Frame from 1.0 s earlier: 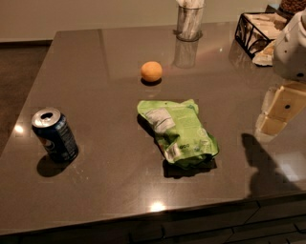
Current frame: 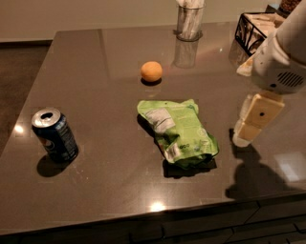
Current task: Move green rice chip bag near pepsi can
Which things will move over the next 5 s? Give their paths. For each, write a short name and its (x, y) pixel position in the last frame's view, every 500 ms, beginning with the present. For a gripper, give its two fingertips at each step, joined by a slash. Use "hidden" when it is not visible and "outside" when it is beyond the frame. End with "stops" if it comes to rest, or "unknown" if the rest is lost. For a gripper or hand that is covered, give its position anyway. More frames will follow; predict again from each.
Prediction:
green rice chip bag: (178, 132) (178, 132) (178, 132) (174, 128) (170, 123) (163, 119) (147, 122) (130, 128) (112, 133) (107, 134) (106, 135)
robot gripper: (240, 143)/(238, 127) (224, 152)/(222, 133) (205, 164)/(205, 142) (196, 155)/(197, 139) (187, 146)/(188, 135) (176, 138)/(178, 132) (159, 142)/(161, 135) (141, 148)/(143, 141) (125, 152)/(127, 145) (120, 152)/(122, 145) (120, 160)/(122, 145)

